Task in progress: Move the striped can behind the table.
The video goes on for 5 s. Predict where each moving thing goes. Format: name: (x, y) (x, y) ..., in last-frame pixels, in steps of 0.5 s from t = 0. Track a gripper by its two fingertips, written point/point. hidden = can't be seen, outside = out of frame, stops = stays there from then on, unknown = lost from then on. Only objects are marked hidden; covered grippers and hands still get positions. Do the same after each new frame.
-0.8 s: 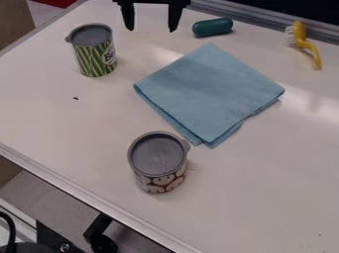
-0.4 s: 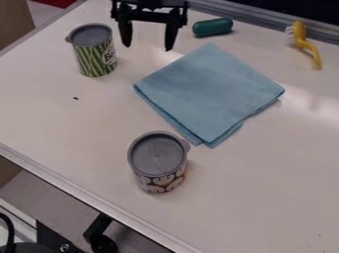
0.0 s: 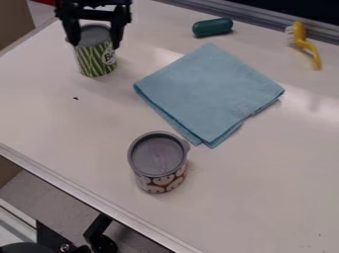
green striped can: (94, 50) (94, 50) (94, 50) (98, 47) (117, 45) (141, 41) (162, 36) (165, 32) (167, 30) stops
black robot gripper: (75, 45)/(115, 49) (55, 46)/(88, 55) (45, 51)/(73, 63) (60, 47)/(82, 62) (81, 55)/(99, 70) (108, 45)/(129, 59) (130, 43)/(155, 55) (131, 43)/(155, 55) (127, 46)/(153, 57) (117, 53)/(147, 61) (106, 59)/(141, 66)

